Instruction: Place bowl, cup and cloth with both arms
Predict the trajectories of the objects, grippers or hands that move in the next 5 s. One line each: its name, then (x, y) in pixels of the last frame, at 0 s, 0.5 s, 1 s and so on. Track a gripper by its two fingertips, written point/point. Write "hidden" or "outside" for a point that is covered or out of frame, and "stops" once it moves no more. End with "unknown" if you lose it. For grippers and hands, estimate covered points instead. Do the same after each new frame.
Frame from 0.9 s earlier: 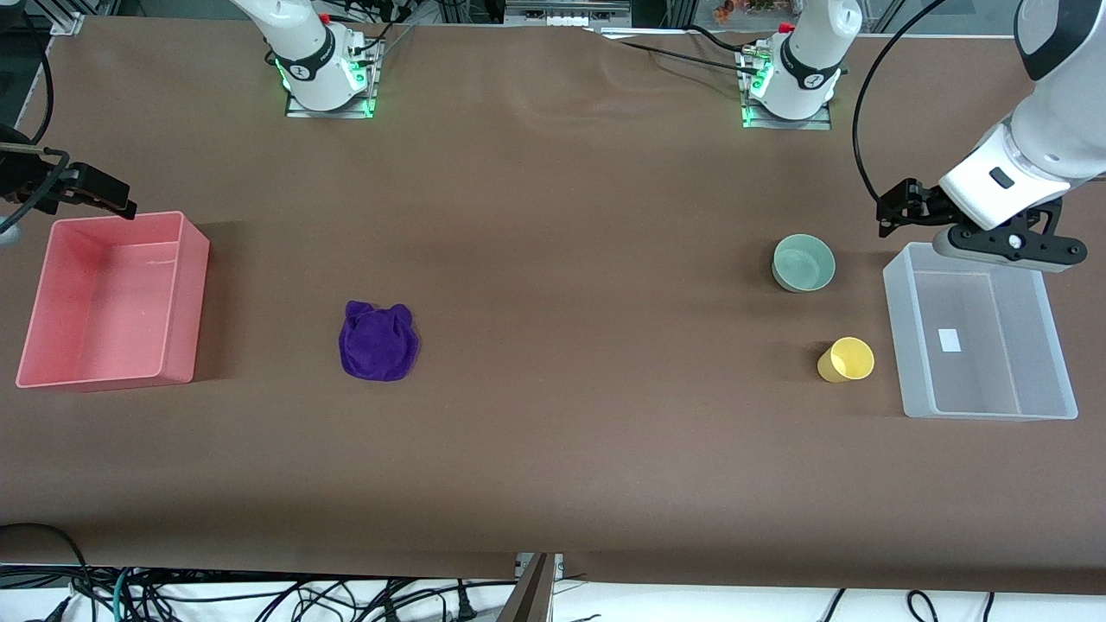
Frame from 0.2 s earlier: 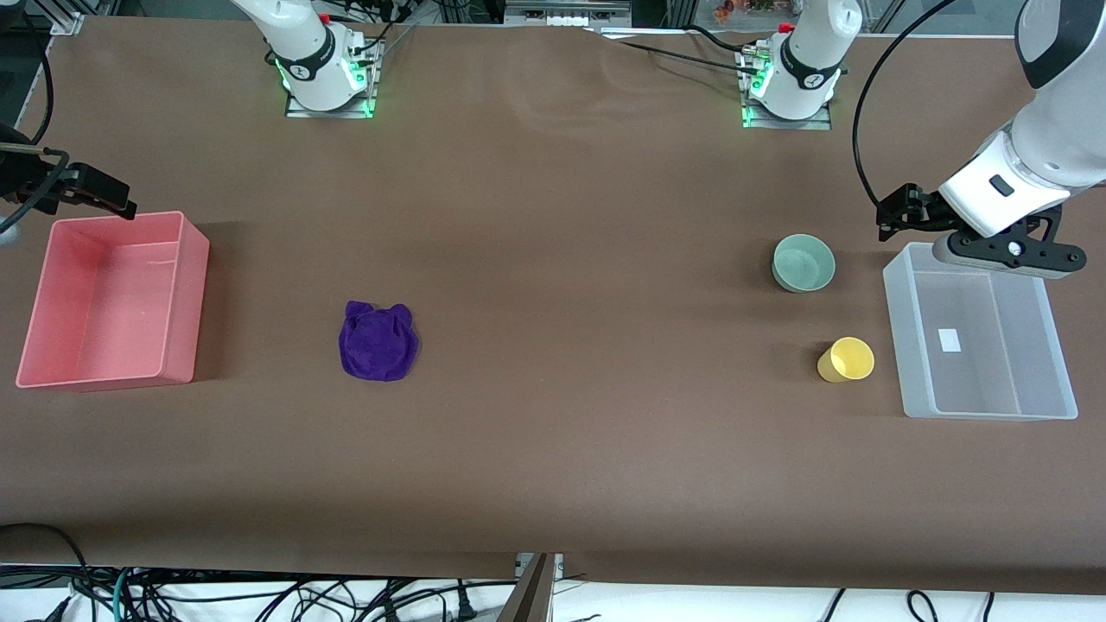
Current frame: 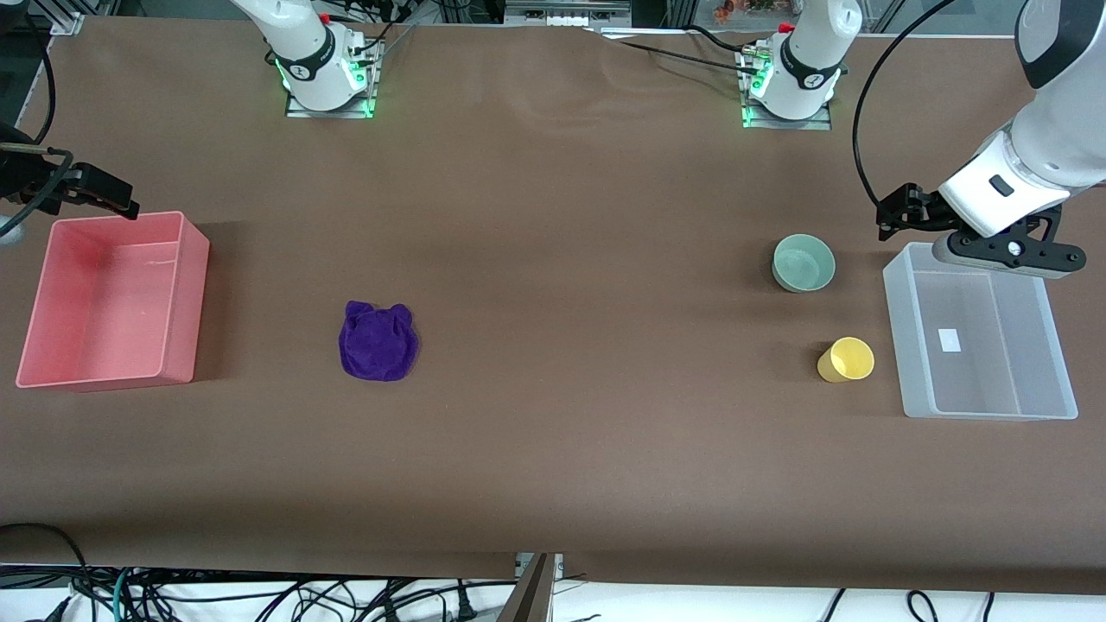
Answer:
purple cloth: (377, 342) (377, 342) (377, 342) (377, 342) (377, 342) (366, 341) (317, 334) (120, 279) (105, 267) (128, 279) (156, 294)
green bowl: (804, 263) (804, 263) (804, 263) (802, 263) (801, 263) (804, 259) (839, 253) (953, 279) (957, 314) (947, 320) (947, 320)
robot's left gripper: (883, 233)/(952, 244) (873, 213)/(937, 228) (830, 244)/(883, 262) (802, 255)/(845, 274) (798, 271)/(825, 289) (811, 284)/(813, 286) (855, 275)/(857, 276) (979, 300)/(982, 301) (981, 339)/(983, 341) (966, 343)/(985, 358) (959, 335)/(1000, 380)
robot's right gripper: (61, 208)/(132, 212) (62, 208)/(133, 213) (144, 250)/(206, 251) (271, 310)/(322, 303) (338, 333)/(383, 322) (359, 337)/(377, 332) (311, 327)/(313, 326) (98, 267)/(101, 267) (72, 256)/(74, 255) (105, 269)/(109, 268) (54, 284)/(98, 274)

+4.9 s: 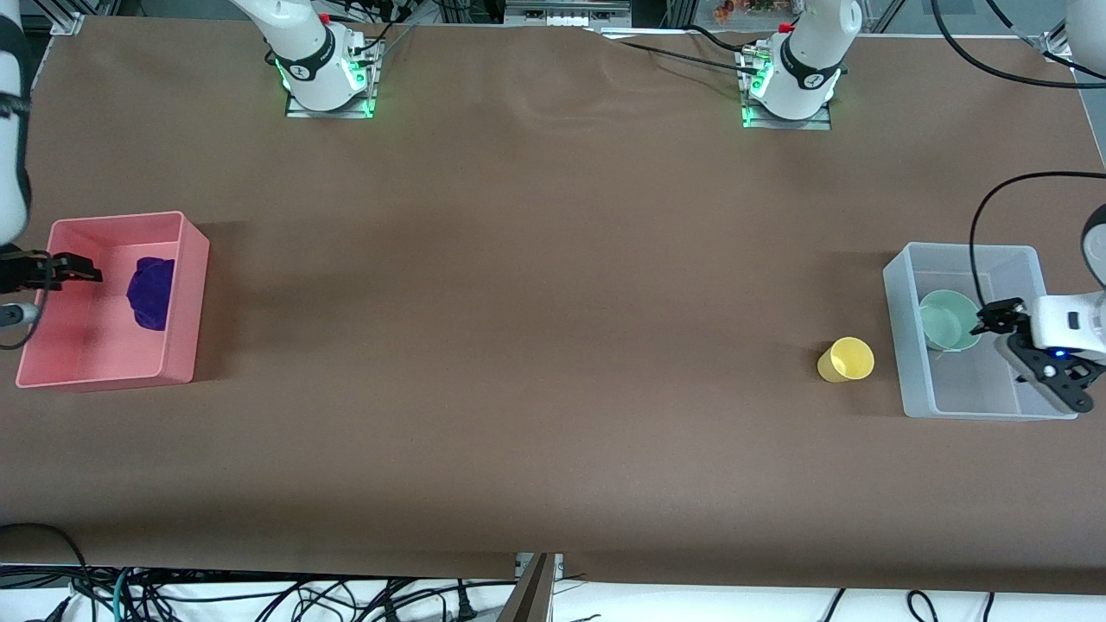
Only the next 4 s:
yellow cup: (845, 359) (845, 359) (843, 359) (853, 363) (941, 337) (975, 329) (957, 327) stops
robot's left gripper: (973, 333)/(1015, 375) (868, 363)/(897, 407) (846, 363)/(861, 388) (860, 380)/(861, 382) (943, 355)/(945, 357) (993, 346)/(994, 348) (974, 335)/(986, 353) (981, 312)/(1017, 359) (918, 286)/(977, 310)
robot's right gripper: (62, 283)/(98, 276) (87, 270)/(148, 261) (74, 240)/(139, 243) (42, 208)/(113, 211) stops

